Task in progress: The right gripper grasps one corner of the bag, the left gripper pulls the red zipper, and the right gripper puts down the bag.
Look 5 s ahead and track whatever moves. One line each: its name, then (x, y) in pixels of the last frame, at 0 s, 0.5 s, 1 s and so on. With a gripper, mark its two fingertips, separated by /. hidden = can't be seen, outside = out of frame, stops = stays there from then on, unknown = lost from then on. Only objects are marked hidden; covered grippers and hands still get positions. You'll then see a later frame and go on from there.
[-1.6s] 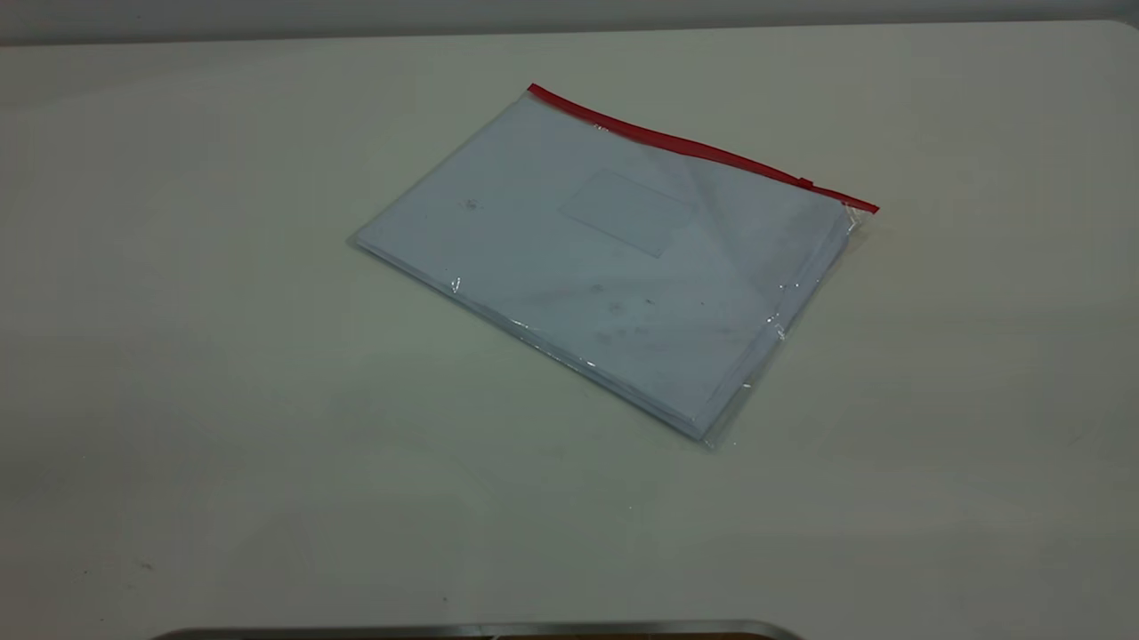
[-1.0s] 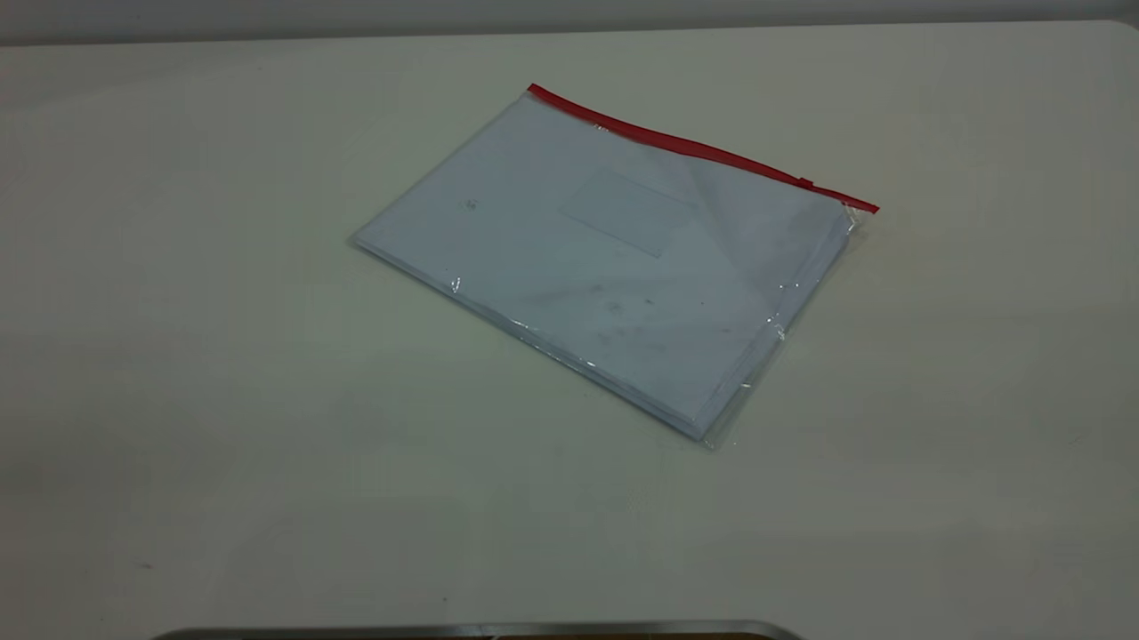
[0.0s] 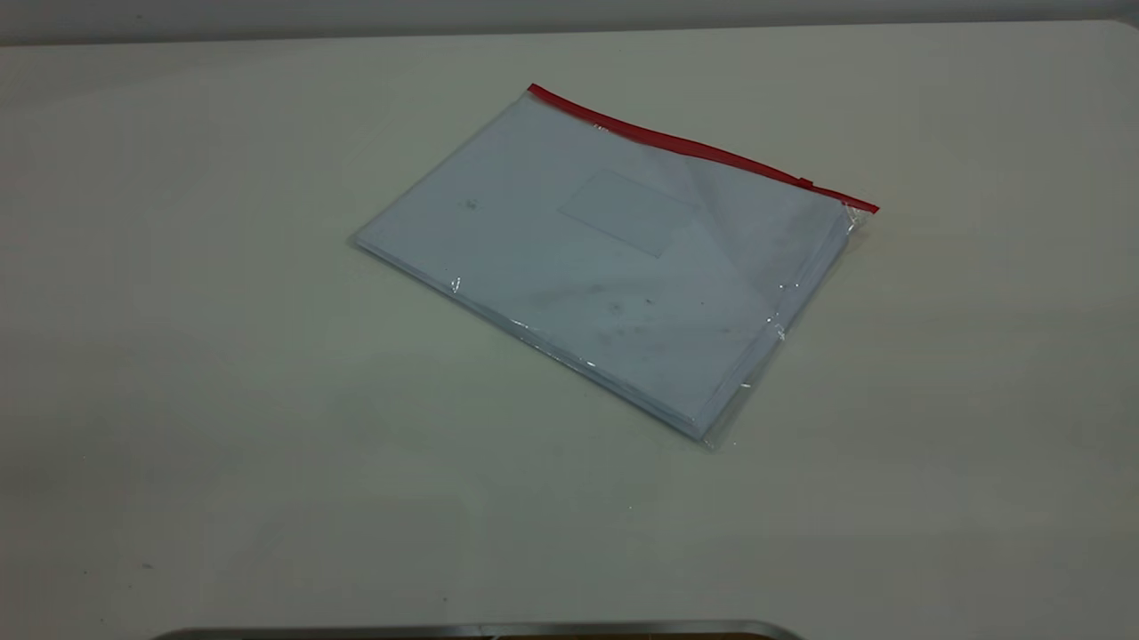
clear document bag with red zipper: (618, 252) (618, 252) (618, 252) (618, 252) (618, 252) (618, 252) (618, 252) (618, 252) (612, 251) (596, 246) (576, 249)
robot's left gripper: outside outside outside outside outside (110, 0)/outside (126, 3)/outside (127, 3)/outside (127, 3)/outside (128, 3)/outside (237, 7)/(287, 18)
robot's right gripper: outside outside outside outside (965, 151)/(1034, 167) (851, 168)/(903, 188) (829, 189)/(874, 206) (845, 219)/(882, 236) (817, 217)/(848, 232) (780, 200)/(786, 202) (737, 175)/(737, 174)

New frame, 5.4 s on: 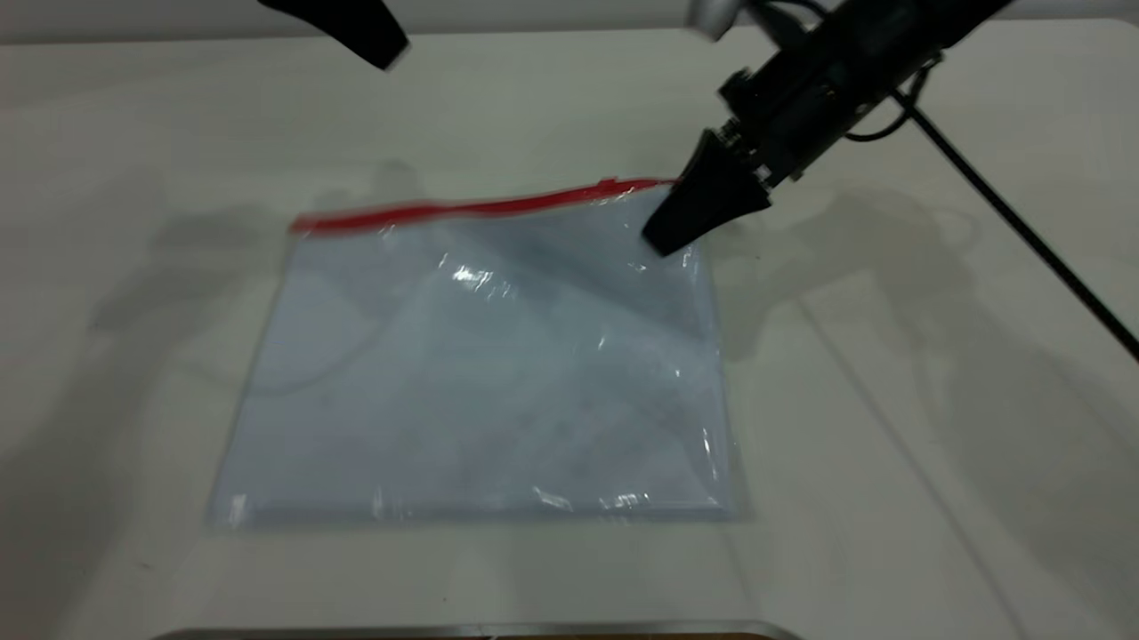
clear document bag with red zipper: (486, 364) (443, 381) (434, 359) (433, 359) (432, 359) (433, 359) (434, 356) (439, 354) (496, 328) (521, 334) (529, 338)
robot's left gripper: (377, 40)/(399, 58) (491, 116)/(500, 147) (535, 106)/(547, 137) (555, 116)/(571, 143) (560, 115)/(577, 140) (562, 144)/(576, 165) (572, 155)/(575, 160) (571, 157)/(573, 160) (568, 119)/(571, 122) (559, 120)/(561, 122) (552, 125)/(554, 128)
robot's right gripper: (657, 242)/(657, 241) (598, 204)/(598, 203) (592, 196)/(592, 195) (591, 195)/(591, 194) (591, 195)/(591, 194) (591, 195)/(591, 194) (591, 193)/(591, 192) (598, 189)/(598, 188) (625, 138)/(625, 138) (624, 124)/(625, 124) (624, 124)/(624, 124)

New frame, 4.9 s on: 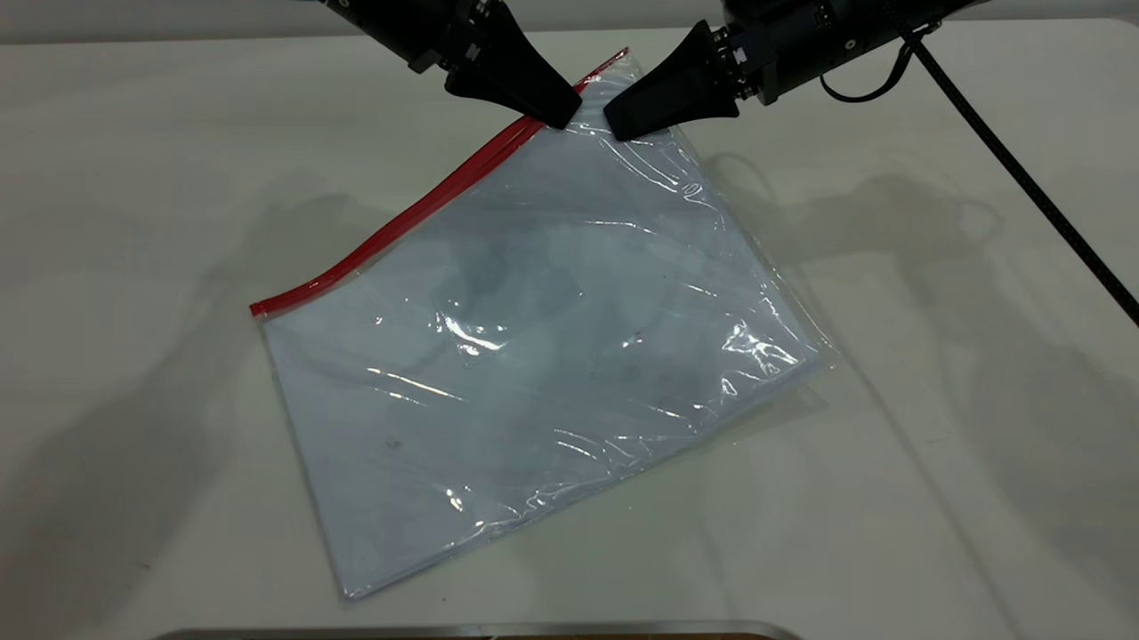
clear document bag with red zipper: (529, 338) (530, 340) (585, 323) (584, 327) (539, 366) (539, 366) (539, 364) (539, 363) (539, 363) (539, 363) (566, 350)
robot's left gripper: (554, 125)/(556, 127) (548, 130)/(550, 132) (472, 169)/(478, 183) (516, 95)/(529, 108) (544, 97)/(556, 109) (549, 137)/(560, 148) (559, 127)/(567, 133) (561, 127)/(567, 132) (562, 129)/(566, 132) (562, 134)/(563, 136) (549, 157)/(550, 158)
robot's right gripper: (624, 124)/(624, 124) (623, 125)/(623, 125) (678, 123)/(679, 122) (669, 131)/(670, 130) (625, 160)/(626, 159) (625, 160)/(626, 159) (625, 156)/(625, 155) (624, 152)/(624, 151) (624, 152)/(624, 151) (624, 152)/(624, 151) (644, 143)/(644, 142)

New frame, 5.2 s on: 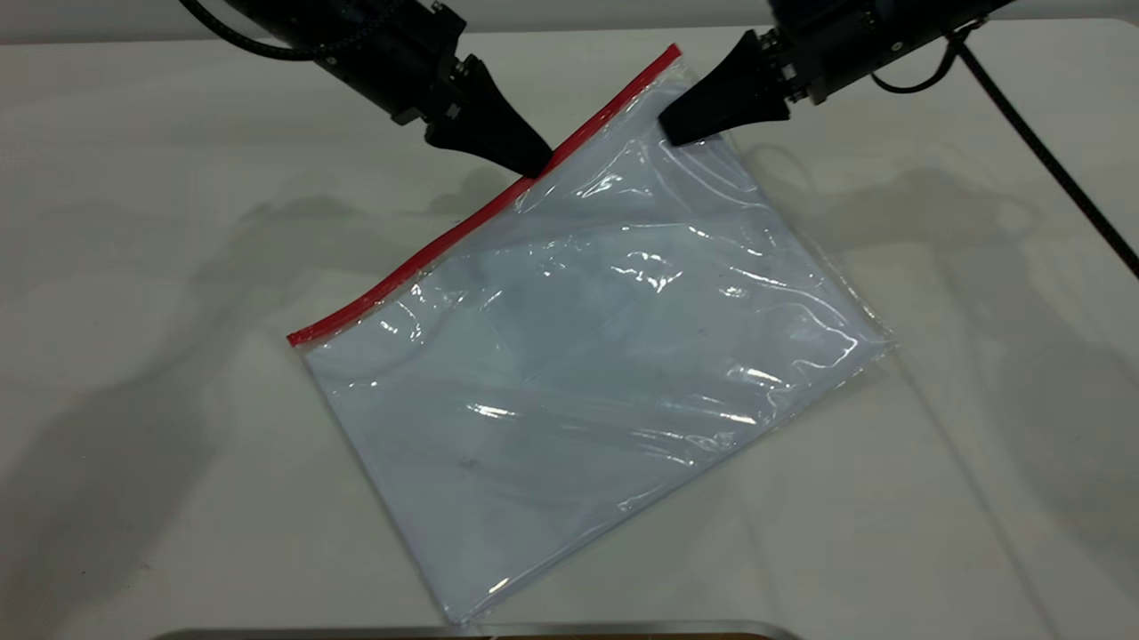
clear document bag with red zipper: (586, 341) (595, 318) (599, 319) (599, 316) (604, 337) (606, 350) stops
robot's left gripper: (540, 164)/(541, 166) (452, 210)/(453, 211) (369, 268)/(370, 270) (307, 294)/(308, 296) (330, 282)/(335, 290) (325, 172)/(355, 186) outside outside outside outside outside
robot's right gripper: (669, 129)/(669, 129) (697, 107)/(698, 107) (698, 108)/(698, 108) (700, 107)/(700, 107) (704, 107)/(707, 106) (733, 47)/(757, 41) outside outside outside outside outside

